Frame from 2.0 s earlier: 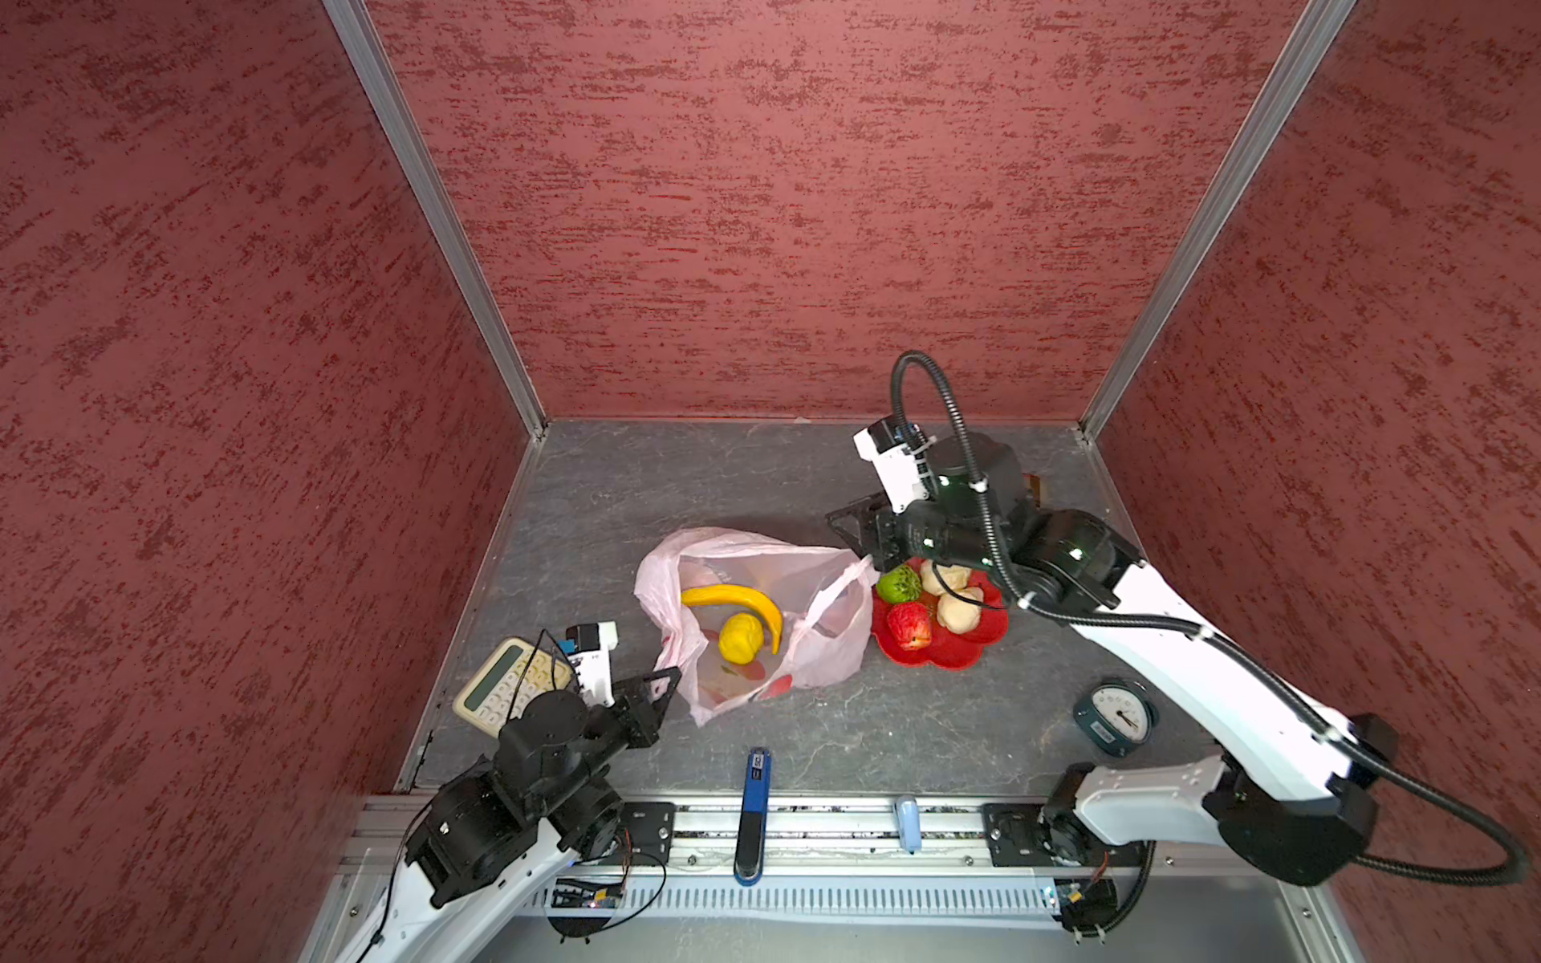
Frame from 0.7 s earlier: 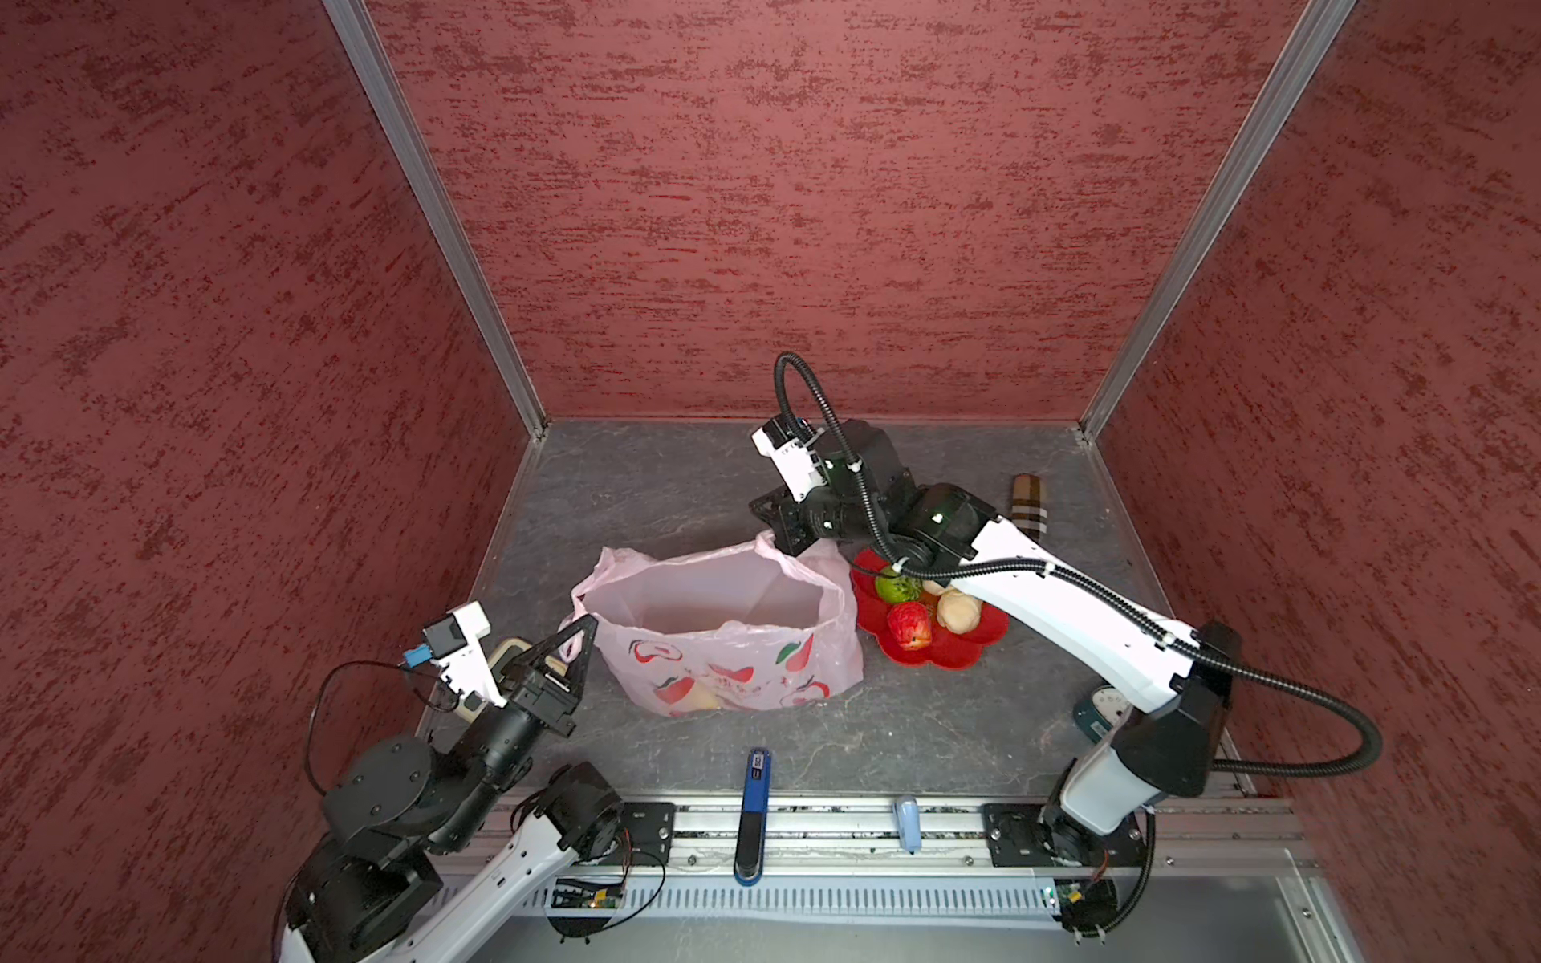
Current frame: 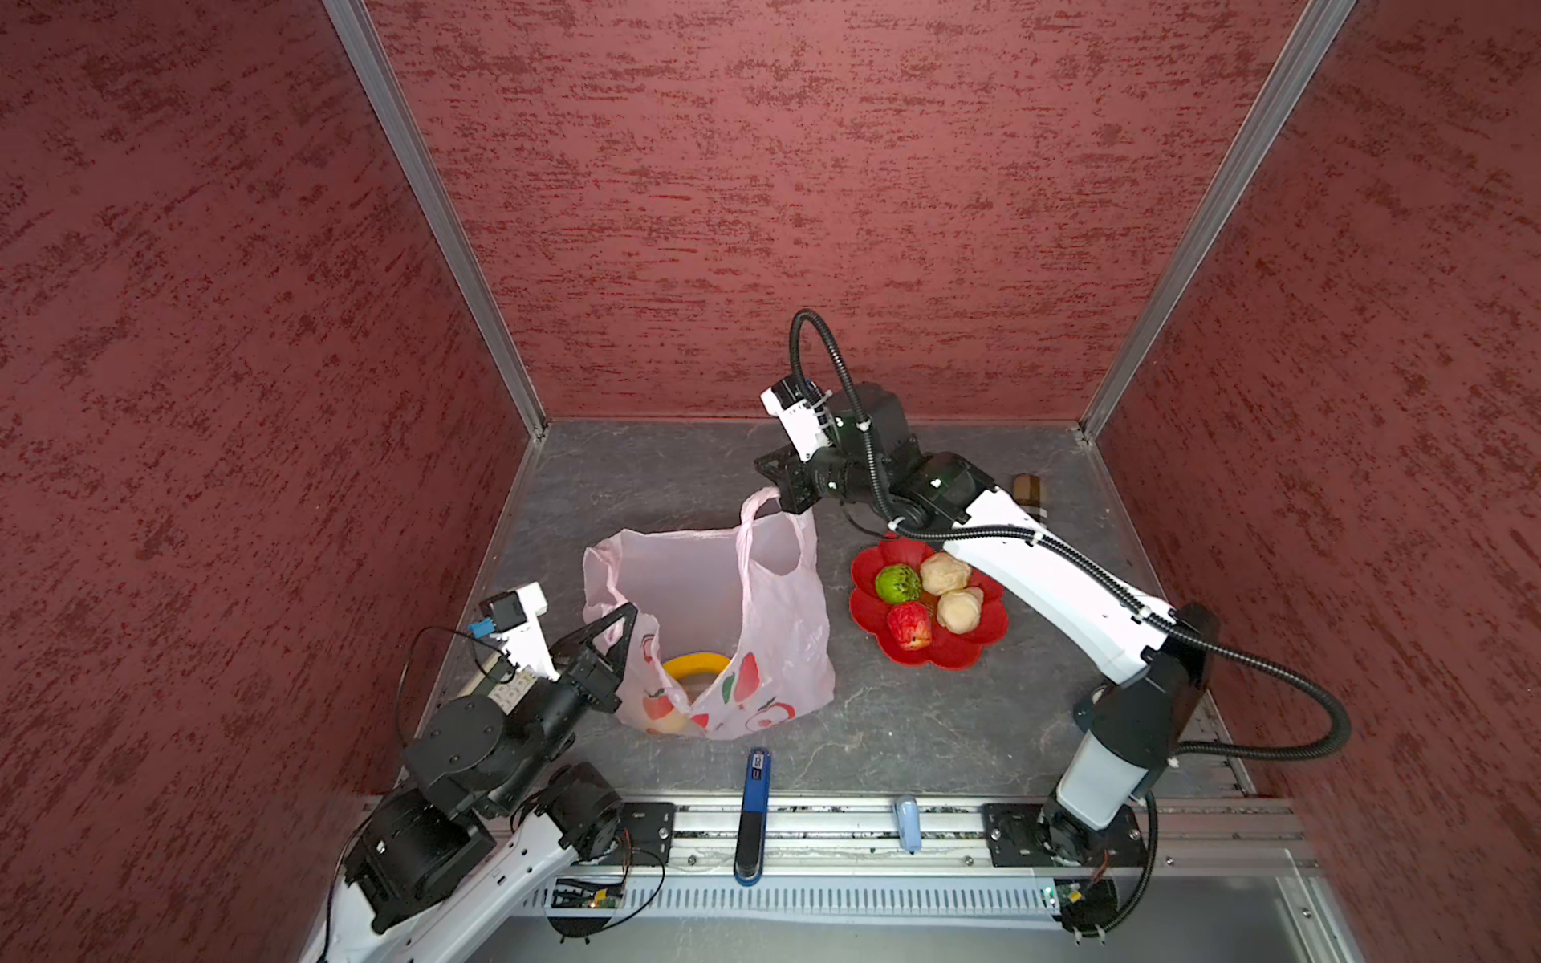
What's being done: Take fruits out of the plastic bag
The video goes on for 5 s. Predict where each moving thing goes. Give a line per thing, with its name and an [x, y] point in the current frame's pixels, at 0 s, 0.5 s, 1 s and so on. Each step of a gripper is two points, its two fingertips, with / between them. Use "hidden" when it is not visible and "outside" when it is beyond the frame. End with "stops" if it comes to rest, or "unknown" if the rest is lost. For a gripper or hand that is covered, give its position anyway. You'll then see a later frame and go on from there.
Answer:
pink plastic bag: [713, 626] [730, 585] [728, 605] [727, 624] [727, 627] [727, 626] [725, 625] [722, 624] [721, 625] [727, 626] [728, 613]
yellow banana: [696, 667] [725, 614] stops
yellow lemon: [677, 691] [710, 628] [701, 636] [693, 644] [691, 646] [691, 648] [691, 648] [691, 648] [691, 648] [691, 648] hidden
robot's left gripper: [634, 607]/[635, 607] [637, 575]/[637, 575] [638, 623]/[639, 623] stops
robot's right gripper: [758, 463]/[759, 463] [761, 444]/[762, 444] [800, 546]/[814, 536] [816, 559]/[840, 541] [812, 537]/[844, 515] [803, 542]/[850, 511] [803, 490]/[855, 473] [798, 424]/[847, 417] [786, 525]/[833, 512] [795, 570]/[838, 551] [792, 585]/[833, 562]

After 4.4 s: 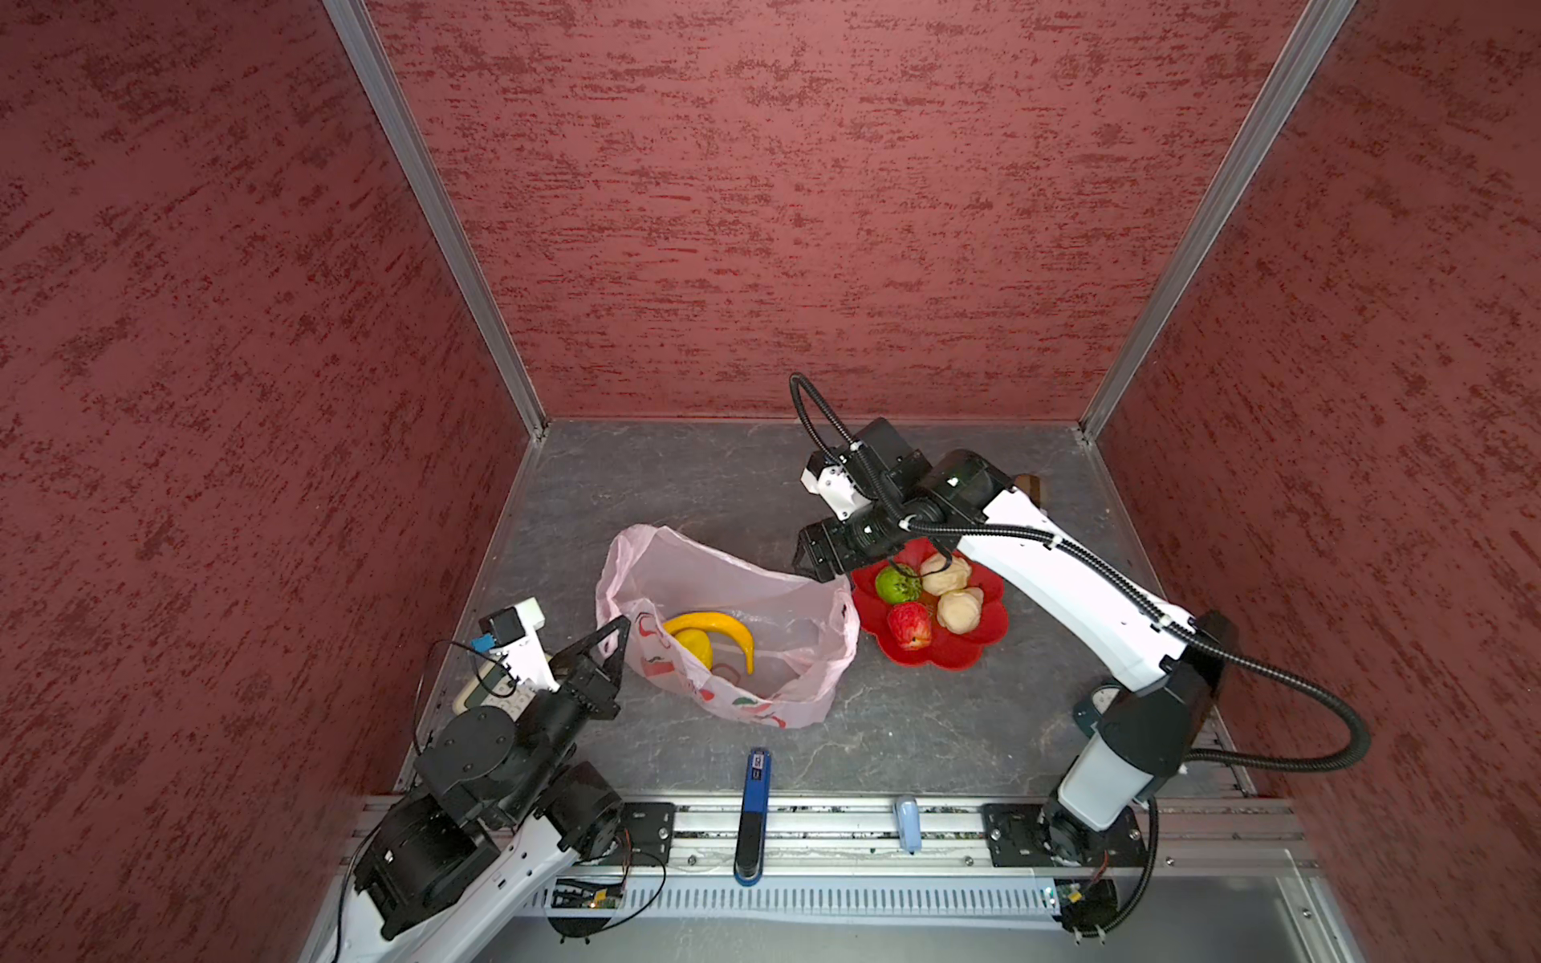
pink plastic bag: [727, 628] [728, 615] [729, 602] [730, 601] [731, 616] [742, 637] [777, 684] [764, 697] stops
yellow banana: [720, 628] [723, 624] [726, 619] [727, 617] [726, 619] [741, 629] [801, 660] [787, 656] [778, 652] [774, 652] [758, 647]
yellow lemon: [691, 648] hidden hidden hidden hidden [714, 648] [792, 679] [783, 679] [778, 679] [776, 681] hidden
robot's left gripper: [627, 619]/[628, 619] [635, 621]/[635, 621] [635, 619]/[635, 619] [644, 583]/[644, 583] [624, 625]/[624, 625] [636, 653]/[637, 653] [624, 645]/[625, 645] [629, 631]/[629, 631] [636, 626]/[637, 625] stops
robot's right gripper: [795, 570]/[838, 552] [790, 580]/[832, 557] [811, 580]/[823, 572] [792, 483]/[796, 481] [810, 562]/[816, 558] [811, 552]/[851, 527] [852, 509]/[882, 494] [805, 550]/[842, 519] [743, 590]/[778, 555] [749, 596]/[782, 565] [754, 605]/[775, 585]

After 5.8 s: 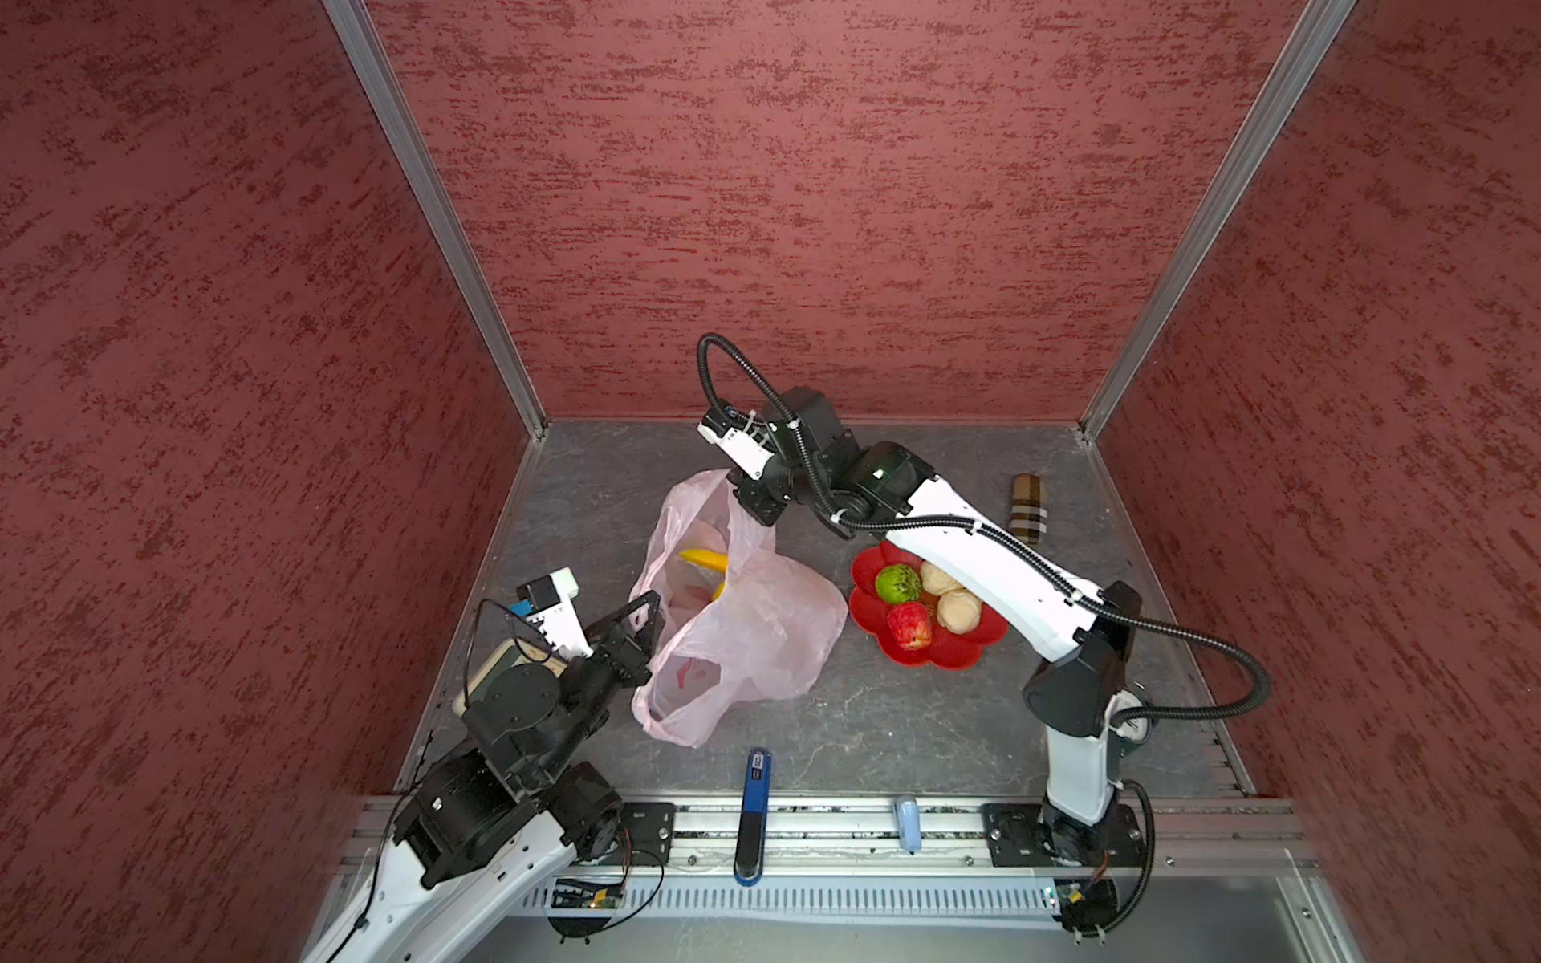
yellow lemon: [725, 592] [720, 585] [720, 586] [720, 589] [720, 587] [720, 585] [722, 590] hidden [716, 579] [714, 573] [755, 565]
robot's left gripper: [656, 595]/[657, 595] [654, 602]/[654, 602] [658, 613]/[659, 613] [646, 629]/[646, 628] [652, 635]/[652, 635] [665, 639]/[666, 639] [675, 632]/[676, 632] stops
robot's right gripper: [730, 476]/[733, 473] [755, 539]/[782, 504] [726, 498]/[739, 487] [657, 584]/[669, 578] [699, 572]/[717, 565] [708, 565]/[746, 551] [703, 578]/[743, 564] [707, 580]/[743, 569] [712, 577]/[736, 569] [704, 565]/[727, 556] [737, 581]/[760, 570]

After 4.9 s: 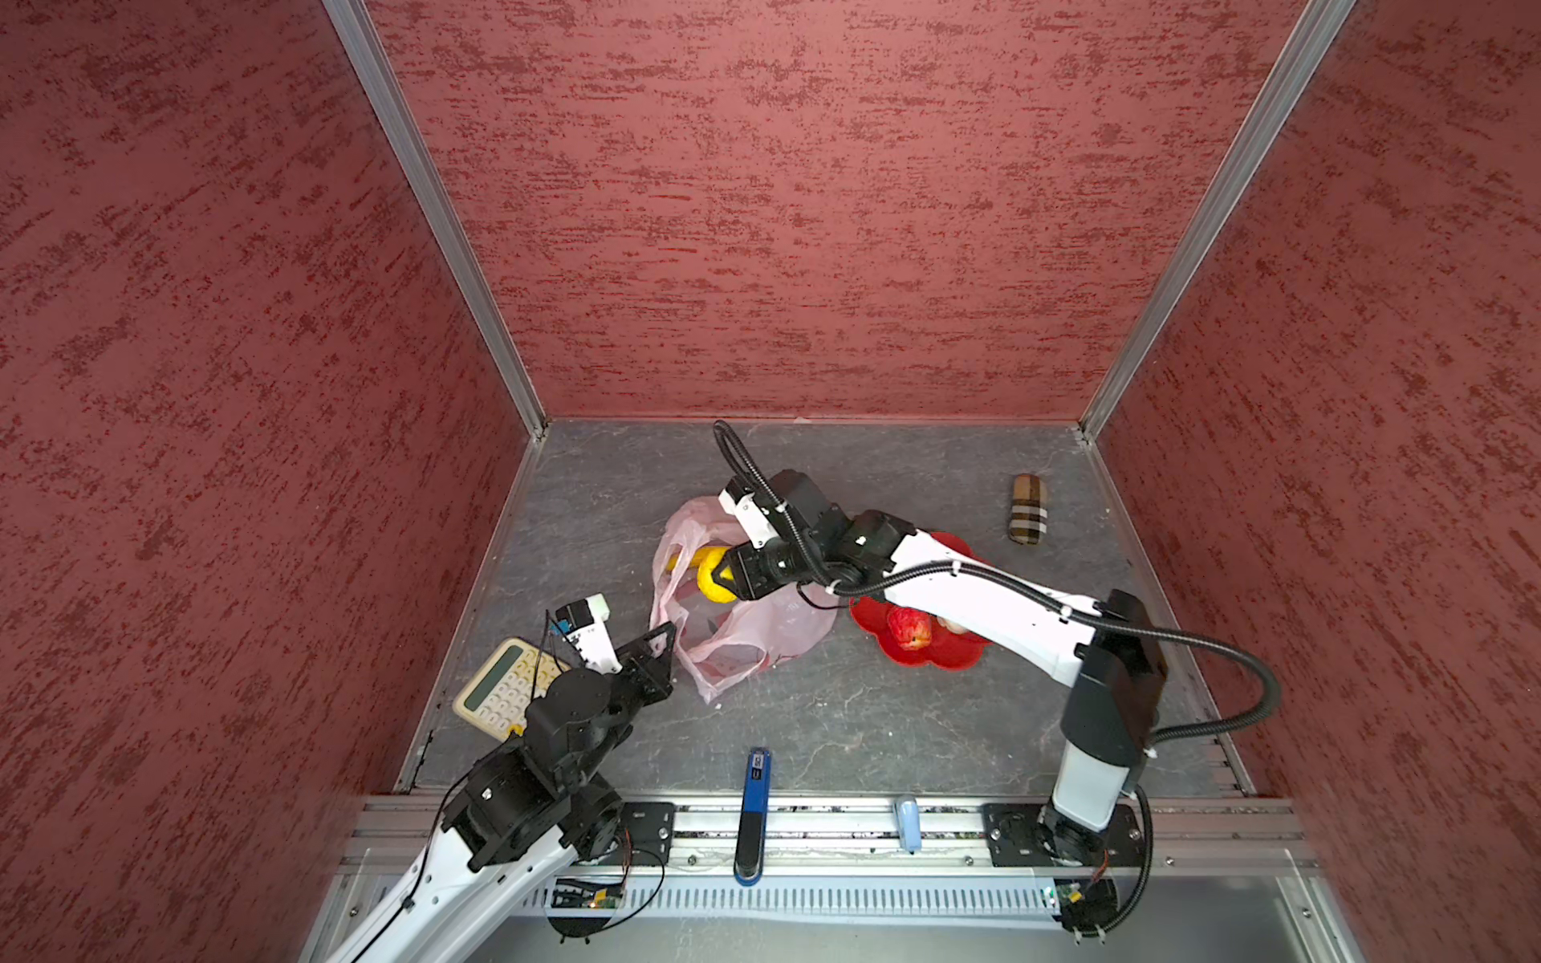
yellow lemon: [717, 573] [857, 544] [922, 541] stops
robot's right gripper: [716, 576]/[738, 566] [854, 544]/[878, 539] [913, 539]/[938, 540] [903, 539]/[930, 539] [894, 527]/[942, 527] [834, 504]/[860, 496] [700, 563]/[709, 556] [715, 583]/[725, 575] [753, 558]/[764, 552] [759, 575]/[771, 567] [737, 561]/[755, 551]

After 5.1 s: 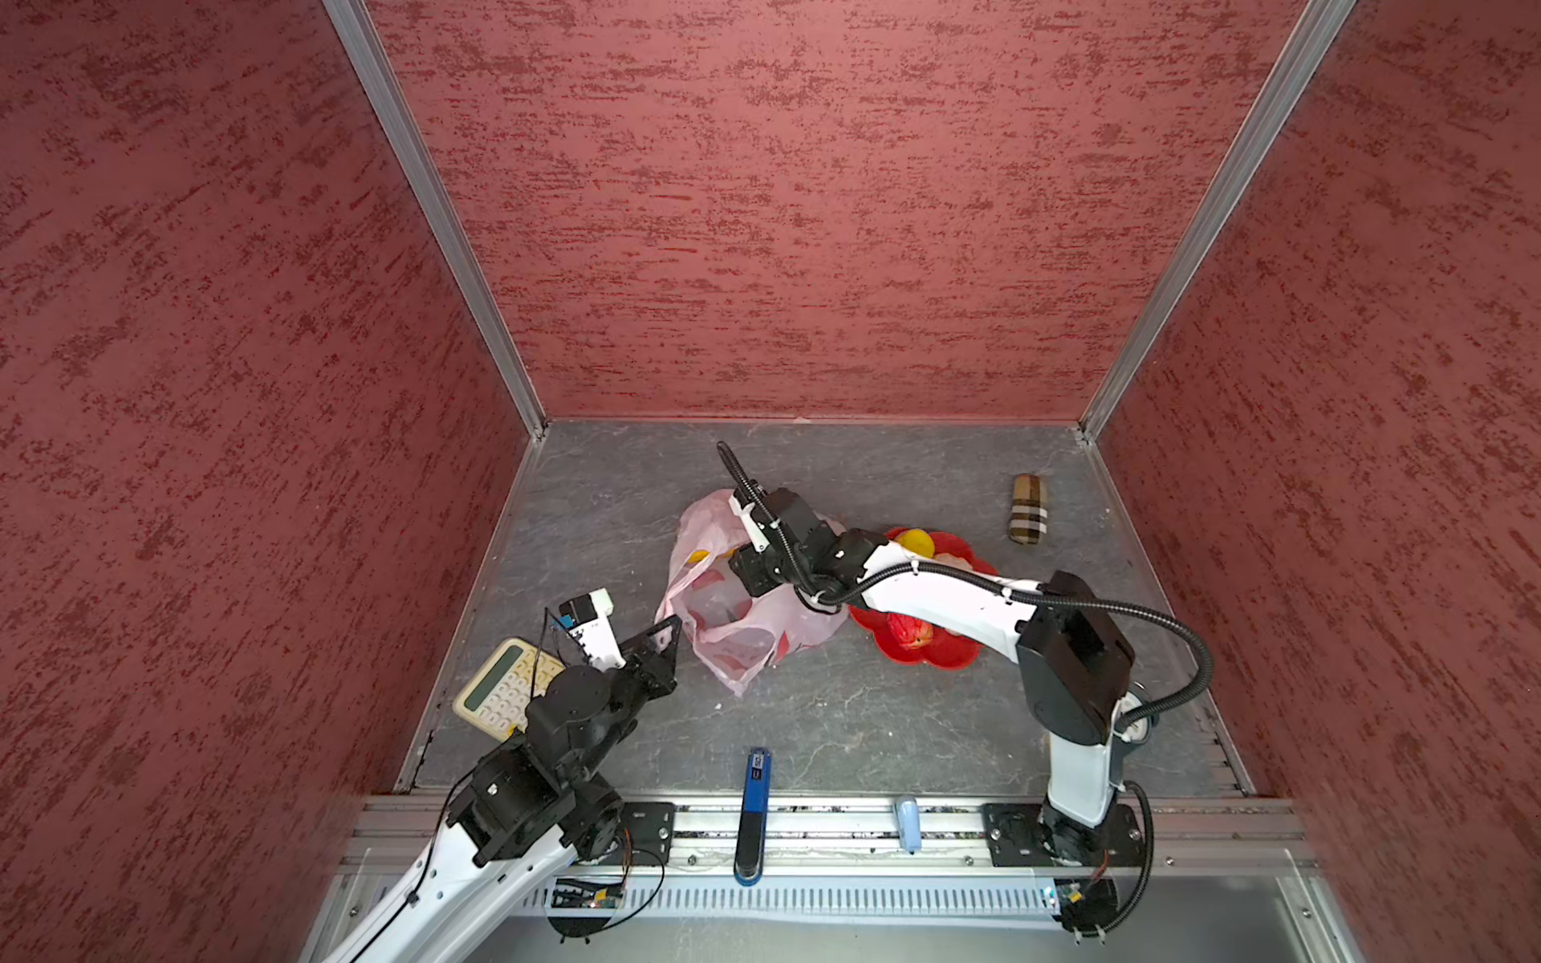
robot's right gripper: [732, 562]/[753, 552] [725, 560]/[749, 545] [732, 549]/[761, 529] [737, 548]/[767, 529] [757, 554]/[789, 535] [764, 559]/[795, 542] [770, 567]/[794, 554] [783, 569]/[792, 563] [769, 551]/[779, 543] [775, 544]/[789, 534] [731, 586]/[736, 585]

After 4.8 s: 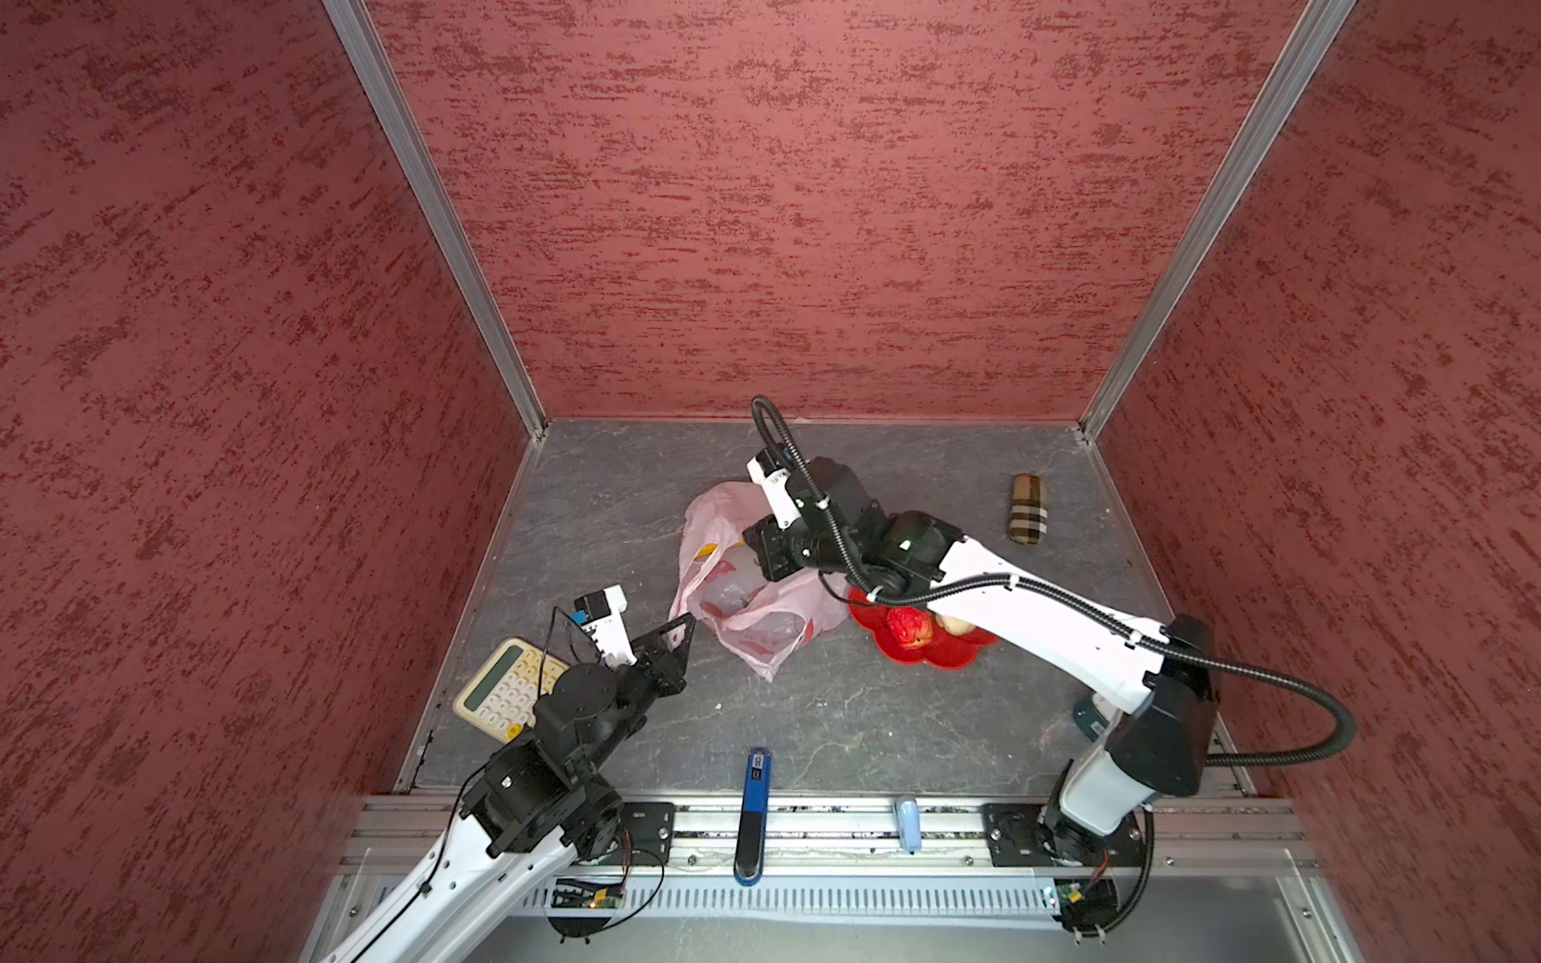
robot's left gripper: [692, 618]/[693, 618] [656, 627]/[679, 619] [678, 577]/[730, 576] [679, 579]/[730, 594] [698, 577]/[720, 588] [691, 560]/[691, 560] [679, 592]/[679, 592] [707, 612]/[707, 611] [716, 604]/[716, 604] [718, 596]/[718, 596] [713, 576]/[713, 576]
robot's right gripper: [743, 539]/[749, 536] [721, 589]/[726, 589] [747, 572]/[752, 573] [787, 539]/[793, 539] [793, 544]/[799, 544] [734, 570]/[740, 570] [706, 588]/[714, 589] [734, 553]/[747, 556] [752, 550]/[770, 548] [735, 568]/[745, 565] [728, 602]/[741, 598]

